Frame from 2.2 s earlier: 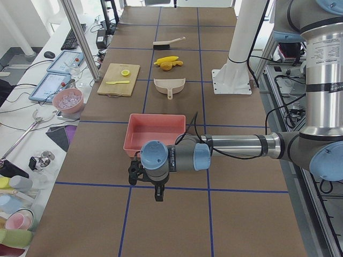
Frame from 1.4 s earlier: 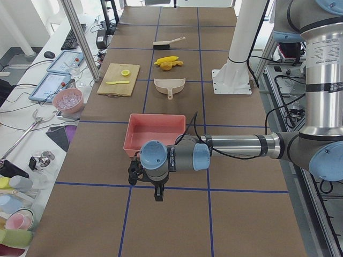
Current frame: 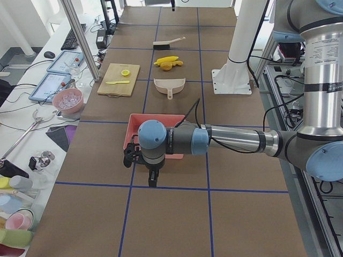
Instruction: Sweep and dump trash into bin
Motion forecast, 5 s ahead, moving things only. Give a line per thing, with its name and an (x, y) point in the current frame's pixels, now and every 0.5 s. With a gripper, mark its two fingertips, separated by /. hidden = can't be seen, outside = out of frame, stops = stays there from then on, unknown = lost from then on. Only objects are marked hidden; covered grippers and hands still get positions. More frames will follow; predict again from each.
robot's left gripper: (154, 181)/(157, 161) (142, 152)/(146, 134) (137, 137)/(147, 122) (132, 128)/(146, 116) (135, 105)/(149, 96) (143, 94)/(157, 87) (152, 86)/(166, 83) (161, 87)/(175, 85) (165, 88)/(178, 87) (163, 91)/(176, 91) (162, 95)/(175, 95)
robot's right gripper: (173, 13)/(173, 9) (171, 25)/(171, 20) (174, 32)/(174, 27) (176, 35)/(176, 30) (179, 39)/(179, 34) (180, 42)/(180, 36) (180, 43)/(180, 37) (181, 43)/(180, 39) (180, 43)/(180, 40) (180, 43)/(180, 41) (177, 40)/(176, 38)

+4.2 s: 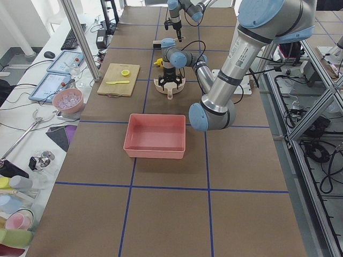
beige dustpan: (169, 87) (169, 87) (169, 87) (169, 86) (167, 85) (166, 83) (167, 81) stops
hand brush with black bristles: (166, 43) (164, 41) (161, 38) (159, 35) (158, 32) (158, 30) (158, 31) (161, 31) (163, 35) (164, 45) (168, 48)
robot's left gripper: (164, 90)/(177, 89) (162, 93)/(175, 93) (162, 96)/(175, 96) (164, 98)/(173, 98) (167, 97)/(171, 97) (165, 93)/(170, 92) (165, 89)/(170, 89) stops
robot's right gripper: (180, 43)/(180, 41) (179, 42)/(179, 40) (175, 38)/(175, 37) (175, 35)/(174, 34) (173, 31)/(173, 30) (172, 29)/(172, 28) (174, 30)/(174, 29) (179, 30)/(178, 29) (178, 33)/(178, 33) (179, 46)/(179, 46) (184, 48)/(184, 48)

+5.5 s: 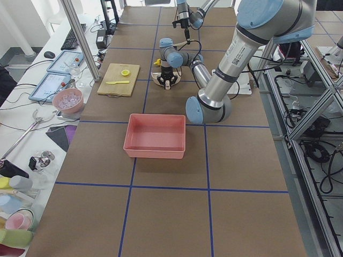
hand brush with black bristles: (173, 48) (178, 49) (181, 52) (181, 54) (179, 54) (176, 54) (169, 51) (166, 55) (167, 58) (168, 61) (169, 64)
yellow corn cob: (166, 60) (166, 60) (165, 60) (165, 60) (164, 61) (164, 61) (164, 61) (164, 64) (164, 68) (164, 72) (164, 75)
robot's right gripper: (189, 45)/(189, 45) (195, 46)/(195, 46) (198, 48)/(198, 48) (199, 52)/(198, 52) (197, 55)/(197, 55) (191, 52)/(191, 52) (185, 50)/(185, 51) (182, 55)/(182, 55) (186, 61)/(186, 61) (187, 66)/(188, 66) (187, 69)/(188, 69)

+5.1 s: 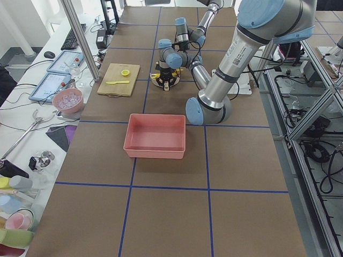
beige dustpan: (165, 80) (165, 81) (165, 81) (165, 81) (166, 81) (167, 80) (169, 80) (172, 79) (174, 79) (176, 80) (177, 80)
hand brush with black bristles: (169, 64) (170, 59) (170, 53) (175, 52) (185, 55) (194, 57) (197, 60) (199, 62) (199, 64) (195, 65) (192, 67)
yellow corn cob: (165, 76) (165, 76) (165, 76) (166, 76) (167, 76) (169, 76) (172, 76) (175, 75) (177, 75) (179, 75) (180, 76)
brown potato: (166, 79) (166, 79) (166, 80) (167, 80) (167, 80) (168, 80) (171, 79) (173, 79) (175, 79) (177, 79) (178, 79)
robot's left gripper: (164, 90)/(169, 90) (164, 90)/(169, 90) (164, 90)/(169, 90) (164, 90)/(168, 90) (164, 90)/(169, 90) (165, 90)/(169, 90) (168, 89)/(172, 89) (170, 88)/(174, 88) (171, 88)/(175, 89) (173, 89)/(178, 89) (174, 90)/(178, 90)
robot's right gripper: (187, 69)/(188, 69) (186, 65)/(186, 65) (182, 55)/(183, 55) (190, 50)/(191, 50) (197, 55)/(199, 55) (207, 59)/(209, 59) (212, 62)/(213, 61) (213, 64)/(215, 63) (212, 65)/(213, 64) (210, 69)/(211, 68) (208, 70)/(209, 69)

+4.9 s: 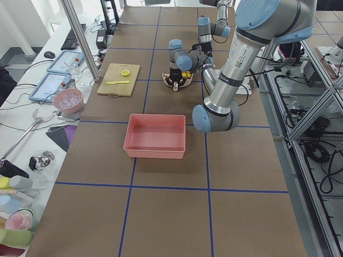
beige dustpan: (177, 80) (177, 80) (177, 80) (177, 80) (177, 80) (177, 80) (177, 80) (177, 80) (176, 78) (175, 75) (172, 71)
hand brush with black bristles: (192, 67) (190, 67) (189, 67) (188, 67) (186, 63) (182, 60) (178, 57) (174, 54) (171, 47) (169, 41) (170, 37)
yellow corn cob: (180, 76) (180, 76) (180, 76) (180, 76) (180, 76) (180, 76) (179, 76) (178, 76) (177, 73) (176, 71) (174, 67)
tan ginger root: (181, 72) (178, 73) (175, 73) (173, 73) (173, 73) (173, 73) (172, 73) (172, 72) (171, 71) (170, 68) (168, 64)
robot's right gripper: (208, 70)/(210, 69) (208, 71)/(209, 70) (208, 72)/(208, 71) (206, 71)/(207, 70) (205, 70)/(205, 69) (204, 69)/(204, 68) (202, 66)/(203, 65) (190, 56)/(191, 55) (184, 49)/(184, 47) (185, 42)/(184, 40) (185, 37)/(184, 35)

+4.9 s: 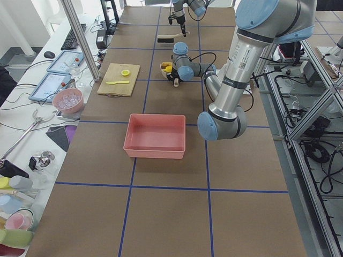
beige dustpan: (174, 72) (166, 67) (159, 63) (149, 70) (139, 77) (135, 87) (143, 100) (151, 112) (159, 121) (166, 130) (170, 134)
yellow corn cob: (175, 68) (167, 62) (159, 58) (150, 65) (141, 71) (137, 80) (144, 92) (151, 104) (159, 112) (166, 121) (170, 125)
brown potato: hidden hidden (162, 63) (153, 70) (145, 77) (142, 86) (150, 99) (159, 112) (166, 119) (173, 126) (177, 131)
tan ginger root: (169, 65) (161, 58) (153, 53) (143, 60) (133, 66) (129, 75) (135, 88) (142, 100) (148, 109) (155, 118) (159, 123)
robot's left gripper: (174, 84)/(178, 84) (171, 78)/(175, 78) (164, 76)/(169, 76) (155, 80)/(160, 80) (145, 88)/(151, 88) (144, 101)/(149, 100) (152, 113)/(158, 111) (169, 130)/(175, 127) (182, 142)/(187, 139) (185, 142)/(191, 139) (191, 143)/(196, 140)
robot's right gripper: (185, 38)/(185, 36) (183, 34)/(183, 32) (182, 34)/(182, 32) (181, 35)/(181, 33) (181, 36)/(181, 33) (179, 35)/(179, 30) (171, 27)/(171, 22) (169, 16)/(168, 11) (172, 11)/(171, 6) stops

